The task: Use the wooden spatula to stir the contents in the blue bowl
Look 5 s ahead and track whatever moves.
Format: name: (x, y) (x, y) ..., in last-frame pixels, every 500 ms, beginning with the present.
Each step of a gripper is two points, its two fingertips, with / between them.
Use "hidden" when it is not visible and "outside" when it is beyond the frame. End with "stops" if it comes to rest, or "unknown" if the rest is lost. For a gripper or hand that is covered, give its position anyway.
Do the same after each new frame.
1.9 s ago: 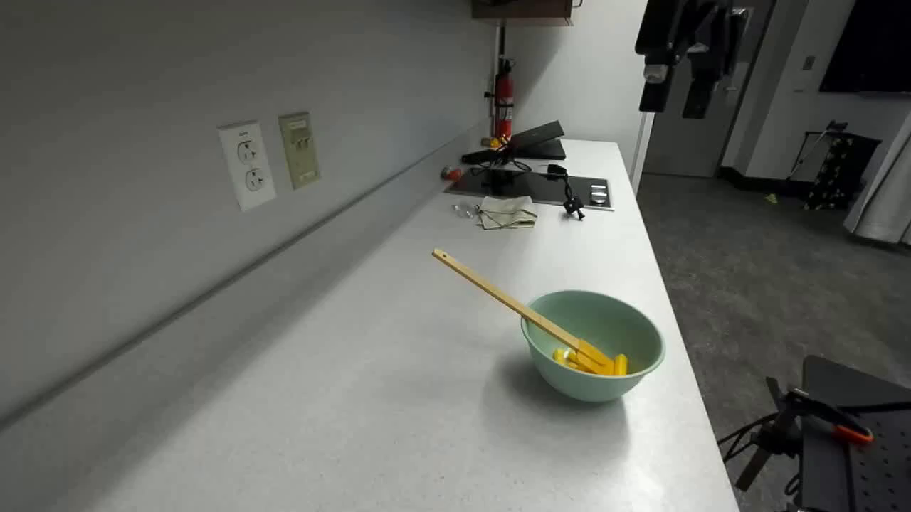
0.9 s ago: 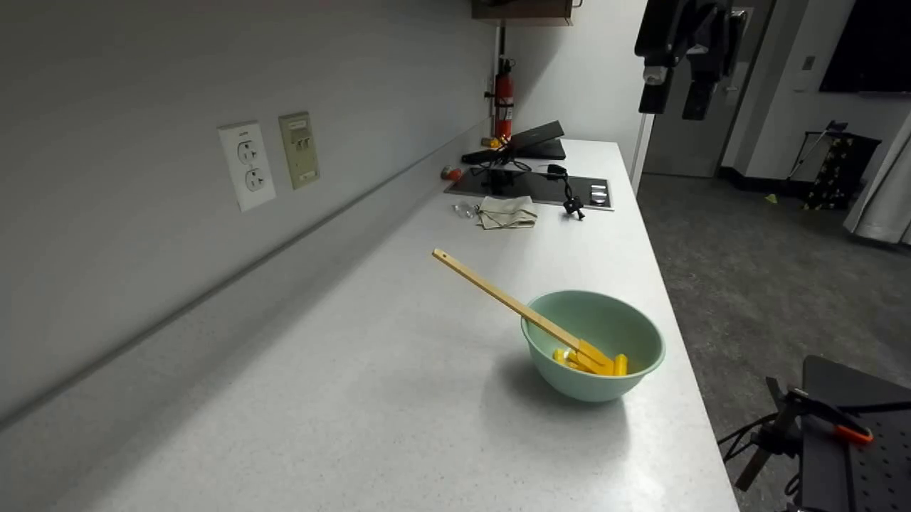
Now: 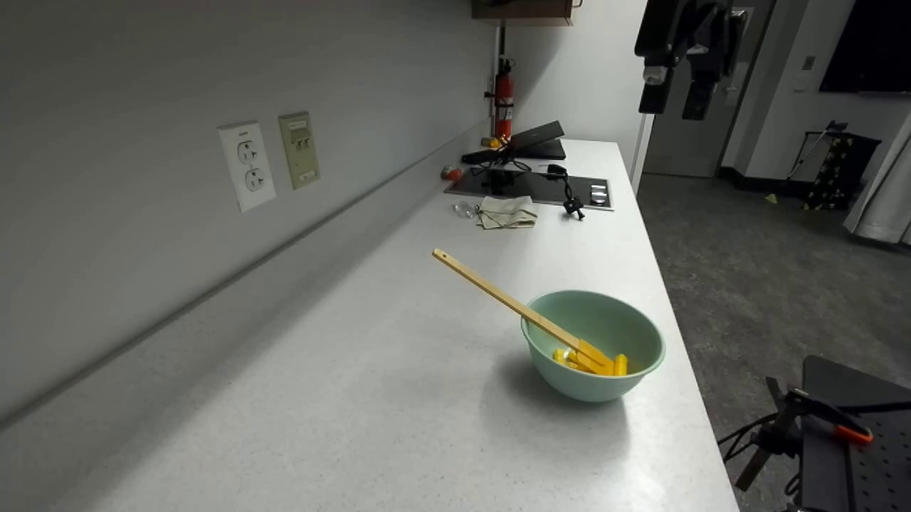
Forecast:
gripper: (692, 119)/(652, 115) (692, 119)/(652, 115) (692, 128)/(652, 125) (686, 164)/(649, 167) (653, 205)/(637, 221) (646, 216)/(639, 237) (629, 217)/(616, 236) (579, 230)/(562, 250) (569, 228)/(553, 250) (522, 238)/(505, 269) (515, 244)/(499, 275)

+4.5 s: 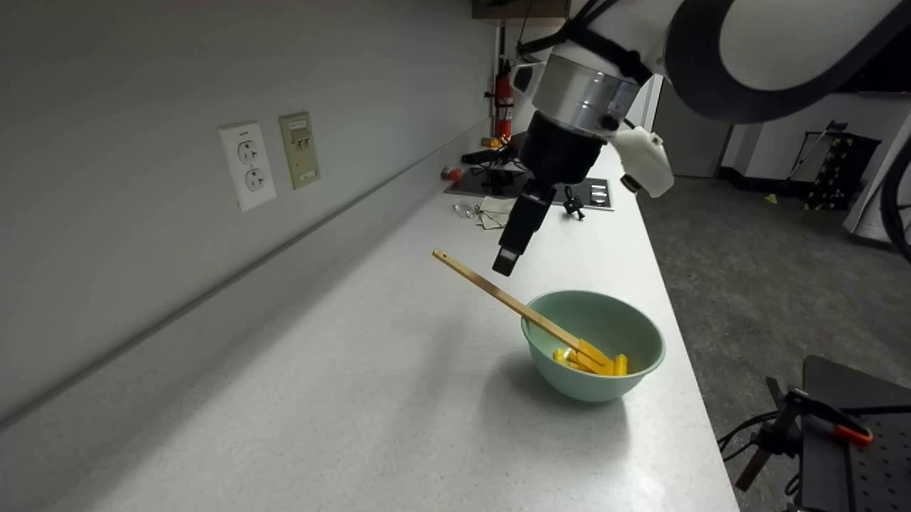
wooden spatula with yellow head: (528, 313) (528, 313) (528, 313) (528, 313) (528, 313) (528, 313) (526, 315) (519, 310) (510, 294) (509, 284) (514, 279)
gripper: (518, 239)/(502, 270) (516, 244)/(499, 275) (513, 256)/(497, 289) (486, 260)/(473, 301) (475, 260)/(462, 301) (465, 269)/(458, 291) (464, 283)/(461, 290) (455, 272)/(452, 279) (446, 243)/(442, 249) (448, 224)/(444, 229) (457, 220)/(453, 225)

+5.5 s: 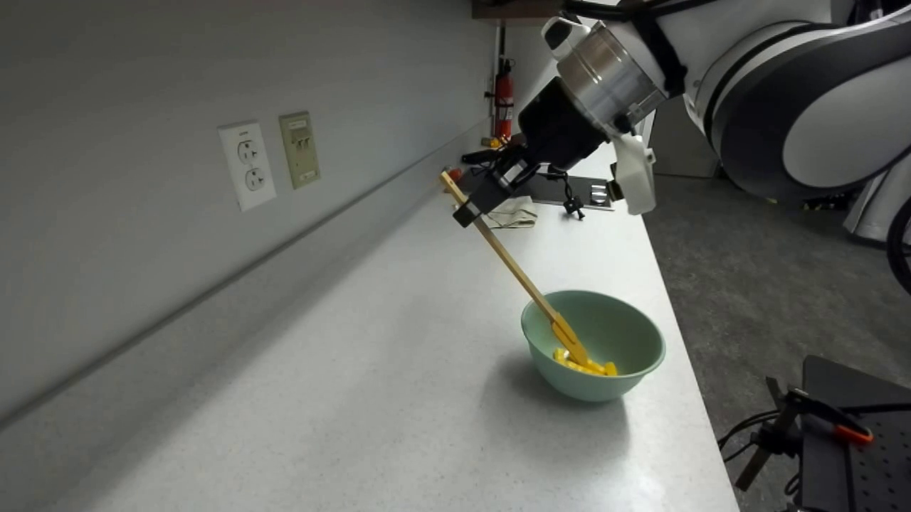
wooden spatula with yellow head: (520, 274) (522, 285) (523, 288) (525, 289) (526, 285) (523, 276) (516, 278) (516, 286) (517, 251) (516, 238) (517, 268)
gripper: (464, 216)/(460, 221) (468, 228)/(463, 233) (469, 232)/(464, 237) (469, 232)/(464, 237) (472, 227)/(468, 232) (474, 213)/(468, 217) (469, 218)/(463, 222) (468, 239)/(463, 244) (471, 186)/(466, 191) (472, 183)/(466, 188) (473, 212)/(467, 217)

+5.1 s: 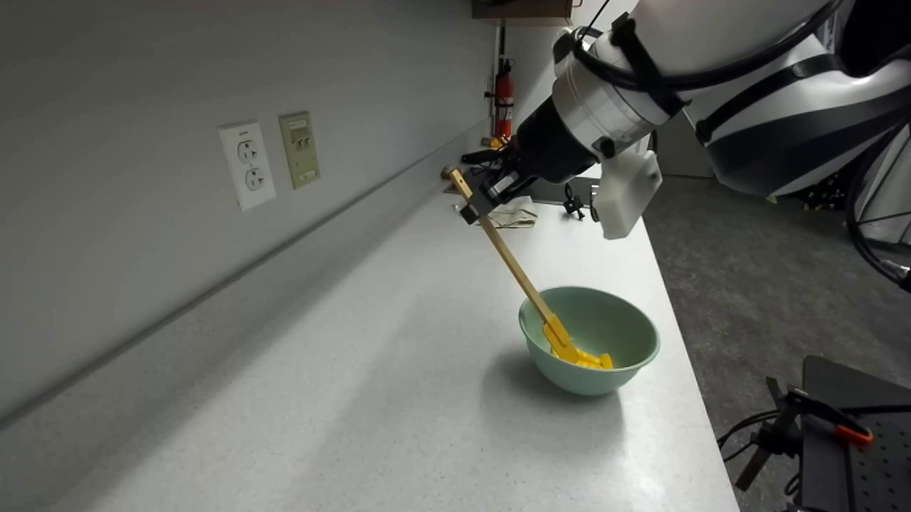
wooden spatula with yellow head: (517, 272) (513, 267) (520, 279) (520, 279) (516, 275) (508, 264) (503, 255) (506, 266) (507, 271) (508, 276) (511, 278)
gripper: (473, 213)/(466, 218) (470, 207)/(463, 211) (476, 223)/(470, 228) (476, 223)/(470, 228) (475, 219)/(468, 225) (468, 204)/(461, 209) (464, 191)/(457, 196) (466, 208)/(459, 213) (468, 215)/(461, 220) (470, 219)/(463, 224) (471, 223)/(465, 228)

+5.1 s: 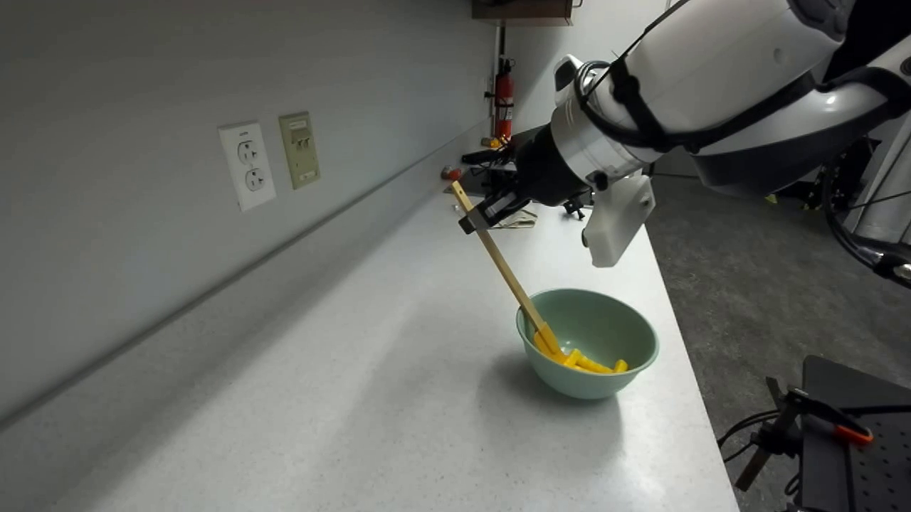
wooden spatula with yellow head: (511, 279) (511, 281) (511, 297) (514, 308) (492, 260) (495, 264) (503, 279) (506, 283) (515, 303) (504, 280) (489, 251)
blue-green bowl: (587, 343) (587, 343) (592, 347) (604, 361) (591, 356) stops
yellow toy fries: (592, 366) (592, 366) (601, 371) (609, 384) (589, 377) (588, 377) (588, 377) (588, 377) (595, 378) (592, 377) (587, 376)
gripper: (471, 223)/(465, 228) (469, 225)/(463, 231) (465, 247)/(460, 253) (461, 261)/(456, 267) (442, 203)/(437, 208) (444, 207)/(439, 212) (451, 225)/(446, 231) (453, 225)/(448, 231) (461, 248)/(456, 253) (448, 208)/(442, 212) (440, 179)/(434, 183)

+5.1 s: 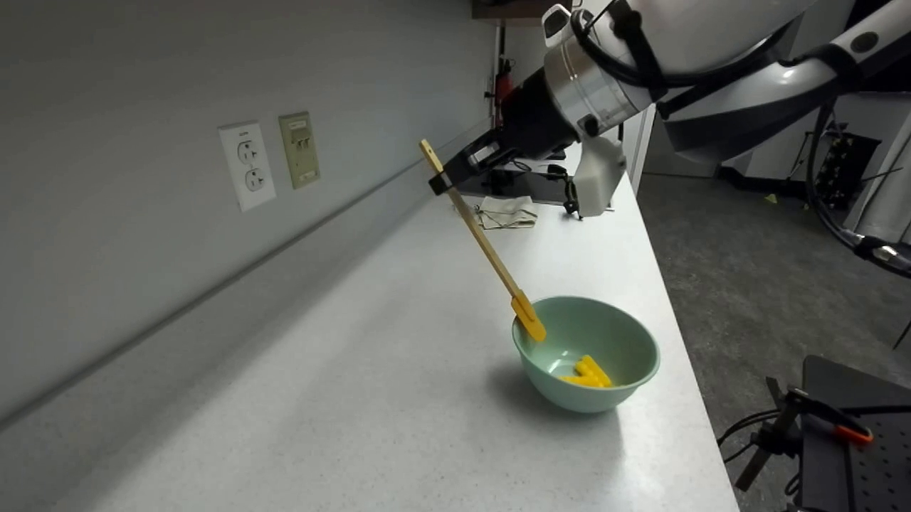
wooden spatula with yellow head: (487, 247) (505, 288) (520, 316) (515, 299) (505, 277) (509, 285) (520, 305) (528, 317) stops
blue-green bowl: (585, 353) (586, 353) (601, 364) stops
yellow toy fries: (587, 375) (589, 376) (602, 384) (598, 384) (592, 383) (591, 383) (596, 386) stops
gripper: (442, 186)/(435, 189) (455, 229)/(450, 234) (471, 268)/(465, 273) (464, 249)/(458, 254) (450, 209)/(443, 213) (456, 230)/(451, 235) (463, 240)/(455, 247) (481, 242)/(455, 264) (495, 256)/(467, 287) stops

